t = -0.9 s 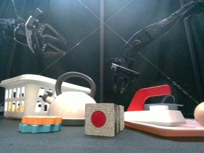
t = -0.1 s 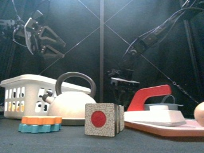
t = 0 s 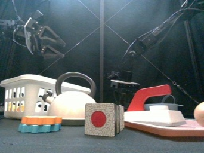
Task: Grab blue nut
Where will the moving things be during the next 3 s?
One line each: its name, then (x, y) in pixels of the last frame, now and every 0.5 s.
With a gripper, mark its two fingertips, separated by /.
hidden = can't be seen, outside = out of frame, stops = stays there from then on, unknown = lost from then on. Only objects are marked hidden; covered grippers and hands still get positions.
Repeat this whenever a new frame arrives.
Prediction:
right gripper: (117, 108)/(125, 110) (115, 111)/(122, 113) (114, 113)/(122, 116) (116, 114)/(122, 116) (117, 114)/(123, 116) (118, 115)/(123, 117) (119, 116)/(123, 117)

